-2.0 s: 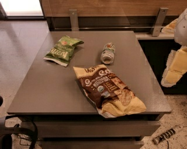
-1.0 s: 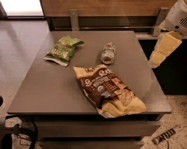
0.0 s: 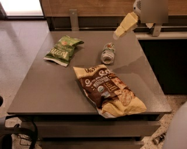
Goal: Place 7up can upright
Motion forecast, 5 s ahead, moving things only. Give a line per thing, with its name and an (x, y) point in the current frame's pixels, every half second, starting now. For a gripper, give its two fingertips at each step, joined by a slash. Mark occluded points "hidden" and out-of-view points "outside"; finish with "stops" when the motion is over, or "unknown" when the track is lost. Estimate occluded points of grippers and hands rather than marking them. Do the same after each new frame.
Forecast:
robot gripper with yellow fingers: (115, 38)/(150, 27) (107, 35)/(146, 30) (105, 36)/(145, 32) (103, 37)/(143, 33) (98, 40)/(138, 36) (96, 42)/(136, 41) (95, 44)/(133, 45) (96, 46)/(131, 51) (99, 48)/(127, 55) (101, 53)/(116, 54) (98, 53)/(112, 53)

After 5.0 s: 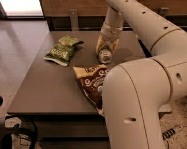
silver and green 7up can: (106, 52) (105, 49) (106, 43) (115, 37) (124, 29) (128, 21) (129, 17) (129, 17) (127, 21) (122, 21) (117, 22)
robot gripper with yellow fingers: (98, 53)/(112, 53) (96, 50)/(111, 50) (97, 44)/(112, 44) (106, 38)/(122, 37) (115, 32)/(131, 29) (119, 25)/(133, 22) (122, 21)/(134, 18) (121, 21)/(133, 18) (119, 24)/(130, 20) (115, 24)/(125, 19) (112, 26)/(121, 19)

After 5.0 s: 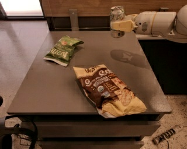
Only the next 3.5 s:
silver and green 7up can: (117, 22) (113, 25) (111, 29) (109, 34) (109, 39) (110, 43) (110, 46) (110, 46)
robot gripper with yellow fingers: (112, 26)/(121, 19) (108, 29)/(117, 22) (105, 33)/(114, 26) (103, 38)/(112, 31) (104, 43)/(113, 36) (105, 47)/(114, 40) (104, 50)/(115, 43) (104, 50)/(115, 43)

